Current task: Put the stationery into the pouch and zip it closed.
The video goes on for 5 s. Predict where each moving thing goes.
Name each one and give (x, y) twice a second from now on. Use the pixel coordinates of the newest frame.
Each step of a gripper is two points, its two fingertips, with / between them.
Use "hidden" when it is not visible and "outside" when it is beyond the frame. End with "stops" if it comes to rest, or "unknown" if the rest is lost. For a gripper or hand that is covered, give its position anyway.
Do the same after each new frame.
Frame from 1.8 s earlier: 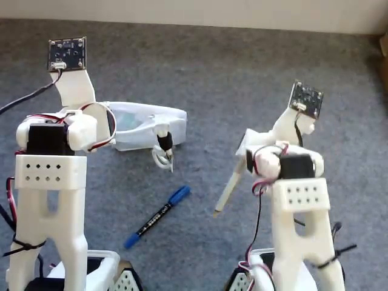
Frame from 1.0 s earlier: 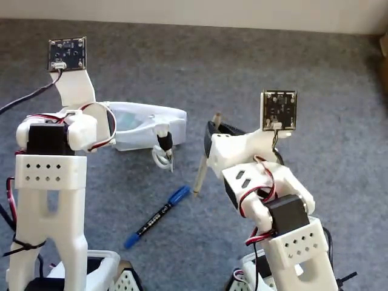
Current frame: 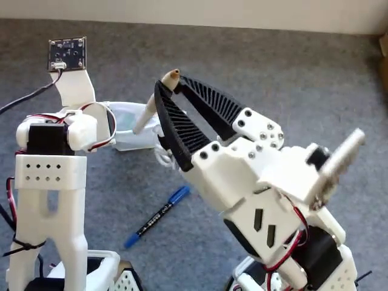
beige pen: (153, 104) (142, 98) (133, 96) (140, 110) hidden hidden hidden hidden hidden hidden hidden
right gripper: (158, 81)/(178, 75) (142, 79)/(159, 72) (125, 77)/(138, 70) (129, 96)/(142, 90) (129, 102)/(143, 90) (129, 107)/(144, 91) (129, 112)/(145, 91) (129, 112)/(145, 91) (130, 130)/(145, 109) (142, 140)/(157, 117) (158, 160)/(176, 146)

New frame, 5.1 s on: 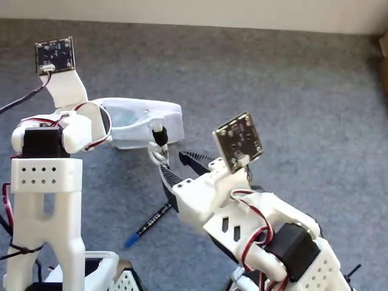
blue and black marker: (158, 217) (158, 217) (158, 217) (158, 217) (158, 217) (158, 217) (158, 217) (158, 217) (158, 216) (161, 216) (171, 223)
right gripper: (161, 164)/(179, 152) (155, 173)/(172, 163) (154, 172)/(170, 162) (154, 176)/(171, 168) (160, 180)/(177, 175) (165, 183)/(181, 179) (166, 185)/(183, 182) (170, 189)/(186, 189) (172, 191)/(187, 195) (173, 191)/(187, 195) (177, 192)/(187, 195)

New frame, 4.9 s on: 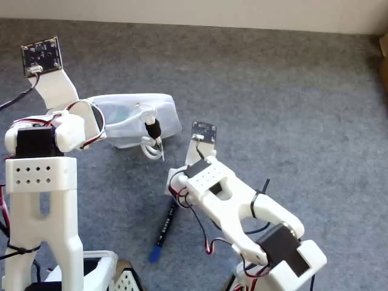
blue and black marker: (169, 222) (181, 229) (188, 231) (181, 217) (166, 196) (140, 150) (129, 104) (127, 92) (126, 100) (125, 110) (127, 118)
right gripper: (175, 192)/(185, 195) (185, 193)/(194, 195) (187, 192)/(197, 193) (180, 178)/(190, 178) (164, 156)/(175, 155) (130, 117)/(144, 113) (127, 88)/(144, 77) (128, 83)/(148, 70) (121, 92)/(137, 79) (111, 103)/(122, 90) (107, 113)/(115, 101)

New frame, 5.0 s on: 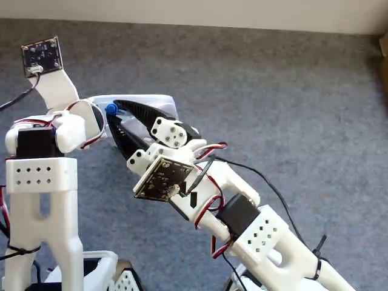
blue and black marker: (127, 118) (127, 118) (139, 124) stops
right gripper: (107, 113)/(115, 101) (107, 112)/(115, 99) (109, 109)/(125, 85) (126, 112)/(144, 88) (141, 118)/(163, 96) (147, 124)/(170, 105) (150, 126)/(169, 112) (150, 124)/(167, 112) (146, 123)/(166, 109) (145, 123)/(165, 109) (145, 123)/(162, 112)

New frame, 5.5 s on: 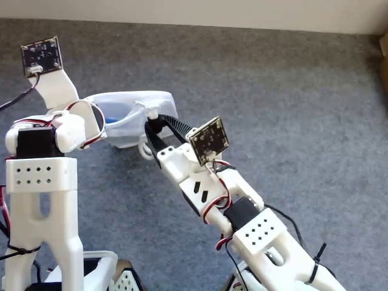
blue and black marker: (139, 122) (140, 128) (144, 132) (150, 133) (170, 136) (194, 140) (217, 144) (218, 139) stops
translucent white zipper pouch: (132, 118) (134, 122) (138, 127) (145, 128) (170, 131) (200, 135) (230, 139) stops
left gripper: (91, 124)/(96, 122) (91, 124)/(96, 122) (95, 123)/(100, 120) (102, 119)/(107, 116) (129, 120)/(145, 125) (160, 123)/(190, 137) (192, 126)/(235, 149) (178, 125)/(223, 149) (155, 139)/(199, 171) (162, 142)/(201, 176) (177, 134)/(210, 165)
right gripper: (146, 122)/(159, 115) (152, 142)/(161, 136) (163, 163)/(171, 156) (177, 163)/(185, 157) (187, 164)/(198, 158) (197, 167)/(210, 160) (207, 169)/(222, 162) stops

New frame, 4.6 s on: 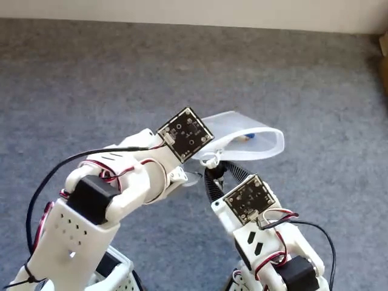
beige pen: (213, 141) (213, 141) (212, 139) (210, 134) (205, 136) (200, 139) (198, 140) (198, 140) (211, 140) (251, 142) (249, 142)
blue and black marker: (218, 137) (219, 136) (218, 134) (215, 130) (209, 131) (204, 134) (202, 135) (202, 135) (215, 135) (256, 136) (253, 136)
translucent white zipper pouch: (230, 137) (232, 136) (230, 135) (224, 132) (218, 135) (211, 139) (211, 139) (212, 139) (227, 139) (272, 142) (266, 136)
left gripper: (165, 142)/(202, 176) (180, 132)/(212, 162) (193, 136)/(210, 154) (197, 138)/(205, 147) (192, 148)/(197, 154) (185, 160)/(189, 166) (184, 162)/(188, 168) (185, 162)/(188, 168) (176, 159)/(180, 163) (149, 149)/(153, 150) (147, 146)/(150, 148)
right gripper: (207, 169)/(222, 161) (208, 168)/(223, 160) (207, 168)/(222, 160) (213, 164)/(229, 157) (221, 159)/(236, 153) (229, 155)/(243, 149) (248, 144)/(263, 139) (269, 131)/(285, 129) (288, 126)/(304, 125) (319, 126)/(335, 126) (299, 121)/(320, 126)

